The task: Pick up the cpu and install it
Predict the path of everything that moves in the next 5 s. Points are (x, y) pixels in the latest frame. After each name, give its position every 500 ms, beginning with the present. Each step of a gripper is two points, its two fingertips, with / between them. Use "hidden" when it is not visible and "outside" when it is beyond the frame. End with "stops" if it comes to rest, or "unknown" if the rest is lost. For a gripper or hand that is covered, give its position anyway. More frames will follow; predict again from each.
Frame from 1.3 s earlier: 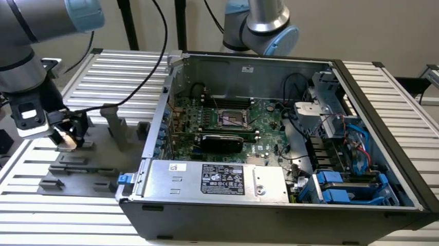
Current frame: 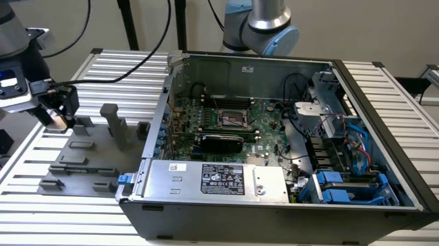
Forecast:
square silver CPU chip: (58, 124) (62, 117) (66, 110) (70, 104) (75, 98) (86, 96) (98, 94) (109, 91) (120, 89) (133, 88) (145, 87)
gripper: (71, 125)/(50, 124) (70, 116)/(48, 115) (75, 108)/(52, 107) (83, 102)/(60, 101) (94, 99)/(70, 97) (105, 97)/(81, 95) (116, 94)/(93, 93) (128, 92)/(104, 91) (139, 90)/(116, 89) (151, 89)/(128, 87) (163, 87)/(139, 86)

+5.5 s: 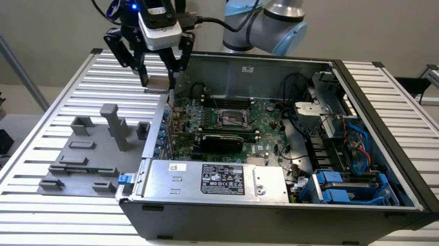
square silver CPU chip: (157, 85) (170, 85) (183, 84) (195, 84) (207, 84) (215, 83) (222, 81) (227, 78) (232, 76) (237, 73) (239, 73)
gripper: (176, 87)/(152, 86) (188, 87)/(164, 86) (200, 87)/(176, 85) (212, 86)/(188, 85) (223, 86)/(200, 84) (230, 85)/(208, 84) (233, 82)/(212, 81) (236, 78)/(216, 77) (242, 76)/(222, 75) (248, 75)/(229, 74) (249, 76)/(230, 74)

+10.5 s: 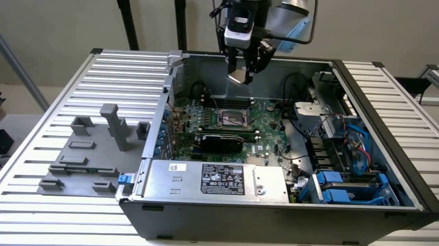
gripper: (247, 83)/(233, 74) (247, 83)/(233, 74) (246, 84)/(234, 74) (245, 85)/(235, 74) (245, 85)/(235, 75) (244, 86)/(236, 75) (243, 87)/(237, 75) (242, 87)/(237, 76) (241, 88)/(238, 76) (240, 89)/(238, 77) (236, 90)/(236, 79)

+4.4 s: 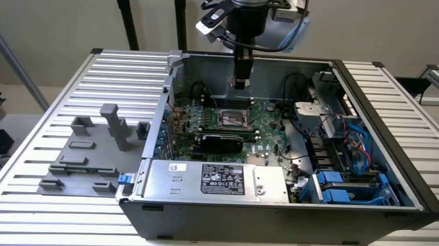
square silver CPU chip: (239, 82) (237, 84) (236, 86) (235, 87) (235, 89) (235, 92) (236, 94) (236, 96) (235, 98) (235, 100) (235, 102)
gripper: (240, 88)/(238, 77) (237, 90)/(236, 78) (235, 92)/(235, 81) (235, 94)/(234, 83) (235, 95)/(235, 84) (237, 97)/(236, 86) (237, 99)/(236, 88) (236, 102)/(236, 91) (236, 104)/(235, 93) stops

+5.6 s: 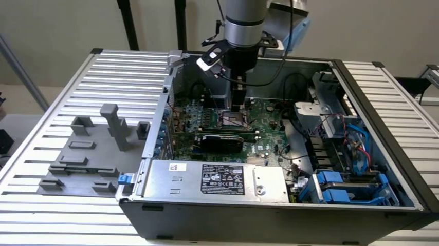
square silver CPU chip: (235, 105) (234, 108) (234, 110) (234, 113) (234, 115) stops
gripper: (235, 111)/(234, 99) (235, 114)/(234, 103) (235, 117)/(234, 105) (235, 119)/(233, 108) (234, 121)/(233, 110) stops

